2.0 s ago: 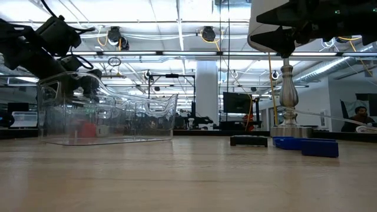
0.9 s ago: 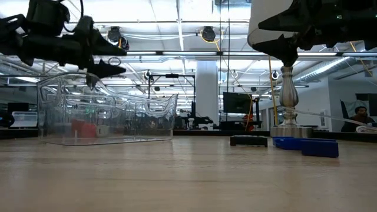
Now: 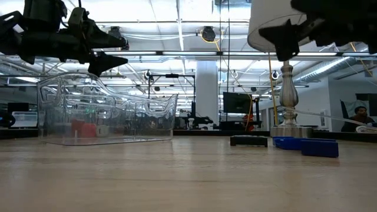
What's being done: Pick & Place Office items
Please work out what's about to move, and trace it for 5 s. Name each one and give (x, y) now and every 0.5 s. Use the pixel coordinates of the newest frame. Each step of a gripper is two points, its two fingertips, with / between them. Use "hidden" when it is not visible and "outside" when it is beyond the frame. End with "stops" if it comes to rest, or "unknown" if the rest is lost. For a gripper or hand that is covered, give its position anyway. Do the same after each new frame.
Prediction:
dark blue eraser: (320, 148) (320, 148) (320, 148) (317, 147) (318, 146) (321, 147) (321, 147) (321, 147) (288, 104) (261, 77) (242, 67)
bright blue eraser: (297, 143) (297, 143) (297, 143) (288, 135) (275, 129) (267, 132) (262, 137) (257, 143) stops
robot's left gripper: (128, 61)/(126, 45) (128, 62)/(126, 46) (128, 64)/(126, 48) (128, 64)/(127, 48) (128, 66)/(126, 51) (128, 67)/(127, 52) (128, 67)/(127, 52) (128, 67)/(127, 52) (128, 67)/(127, 52) (128, 66)/(127, 47) (145, 54)/(145, 34)
robot's right gripper: (288, 0)/(260, 27) (321, 118)/(284, 111) (350, 161)/(303, 148) (296, 144)/(277, 134) (331, 154)/(297, 145) (349, 160)/(317, 152) (361, 164)/(329, 157) (353, 162)/(330, 157) (319, 129)/(304, 125) (235, 49)/(234, 43) (223, 48)/(225, 42)

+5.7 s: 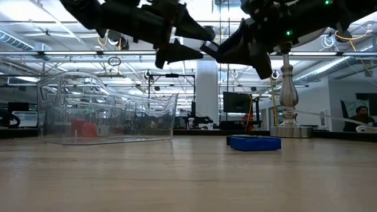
dark blue eraser: (216, 53) (216, 53) (215, 53) (209, 47) (199, 38) (158, 48) (144, 72) (138, 99) (132, 115) (126, 124) (121, 134)
robot's left gripper: (203, 55)/(211, 38) (205, 57)/(214, 41) (208, 51)/(211, 46) (201, 47)/(203, 44) (193, 37)/(195, 34) (156, 41)/(158, 39) (132, 90)/(135, 88) (132, 102)/(135, 100) (132, 102)/(137, 97) (138, 61)/(141, 52) (136, 43)/(140, 31)
robot's right gripper: (218, 58)/(219, 50) (217, 58)/(219, 49) (217, 58)/(219, 49) (215, 51)/(220, 48) (235, 24)/(239, 31) (250, 18)/(251, 27) (248, 18)/(251, 27) (248, 21)/(251, 29) (248, 21)/(251, 29) (249, 14)/(248, 27) (253, 107)/(256, 107)

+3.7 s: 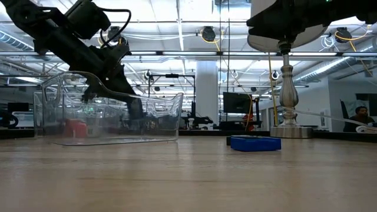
dark blue eraser: (135, 110) (130, 119) (124, 128) (120, 135) stops
black eraser: (245, 141) (245, 141) (245, 141) (245, 140) (243, 137) (241, 136) (240, 135) (240, 134) (236, 110) (230, 51) (225, 31)
robot's left gripper: (133, 102)/(136, 98) (135, 93)/(141, 86) (137, 39)/(140, 27) (138, 48)/(142, 36) (143, 55)/(148, 44) (143, 55)/(148, 45) (143, 56)/(148, 45) (143, 56)/(148, 45) (143, 56)/(148, 45) (146, 51)/(149, 38) (155, 29)/(151, 13)
robot's right gripper: (248, 21)/(251, 29) (248, 21)/(251, 29) (244, 42)/(246, 50) (260, 125)/(262, 123) (253, 137)/(254, 132) (250, 143)/(251, 138) (248, 142)/(249, 138) (249, 141)/(249, 139) (242, 127)/(242, 125) (236, 59)/(236, 61) (235, 31)/(233, 35)

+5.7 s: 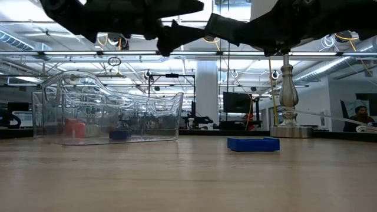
black eraser: (224, 29) (225, 30) (226, 30) (226, 30) (226, 30) (226, 30) (226, 30) (226, 30) (226, 30) (215, 32) (186, 53)
robot's left gripper: (205, 32)/(202, 7) (222, 32)/(222, 7) (222, 31)/(221, 12) (222, 30)/(221, 15) (221, 34)/(220, 20) (221, 34)/(220, 20) (221, 34)/(220, 21) (221, 31)/(220, 25) (221, 30)/(220, 26) (219, 30)/(219, 26) (174, 45)/(174, 43)
robot's right gripper: (233, 31)/(232, 34) (234, 30)/(233, 34) (234, 31)/(233, 35) (234, 31)/(233, 35) (234, 32)/(233, 35) (234, 32)/(233, 35) (234, 32)/(233, 36) (234, 32)/(233, 36) (235, 33)/(233, 37) (247, 29)/(242, 41) (256, 21)/(250, 36)

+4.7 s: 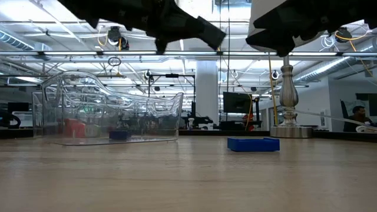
bright blue eraser: (253, 144) (253, 144) (253, 144) (253, 144) (253, 145) (252, 145) (251, 145) (246, 125) (237, 53) (229, 45) (223, 44)
black eraser: (207, 32) (172, 67) (136, 102) (124, 127) stops
robot's left gripper: (204, 32)/(205, 28) (151, 68)/(151, 66) (137, 97)/(139, 95) (140, 98)/(142, 95) (150, 84)/(153, 78) (151, 84)/(156, 71) (151, 84)/(156, 71) (151, 84)/(156, 71) (154, 78)/(159, 63) (166, 59)/(168, 36) (204, 53)/(208, 27)
robot's right gripper: (253, 23)/(247, 39) (256, 20)/(250, 36) (255, 20)/(249, 35) (256, 22)/(249, 37) (263, 115)/(253, 116) (268, 155)/(254, 150) (260, 155)/(253, 151) (255, 131)/(247, 129) (241, 53)/(237, 54) (236, 53)/(236, 48) (226, 49)/(226, 43)

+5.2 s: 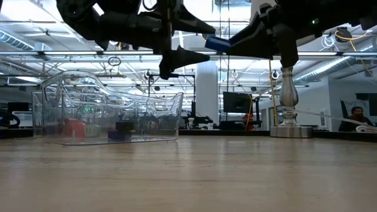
bright blue eraser: (223, 45) (223, 45) (201, 51) (178, 56) (140, 98) (152, 125) (157, 135) stops
robot's left gripper: (210, 57)/(214, 31) (213, 52)/(217, 31) (213, 50)/(214, 45) (175, 55)/(177, 52) (136, 96)/(139, 93) (142, 77)/(145, 65) outside (82, 21)/(63, 6) (91, 33)/(77, 22) (92, 39)/(78, 28) (92, 39)/(78, 28)
robot's right gripper: (226, 49)/(227, 43) (226, 49)/(227, 43) (225, 48)/(227, 44) (236, 34)/(240, 37) (239, 33)/(243, 36) (240, 20)/(244, 25) outside/(282, 7) outside/(286, 20) (311, 12)/(292, 29) (300, 61)/(290, 68) (300, 63)/(290, 70)

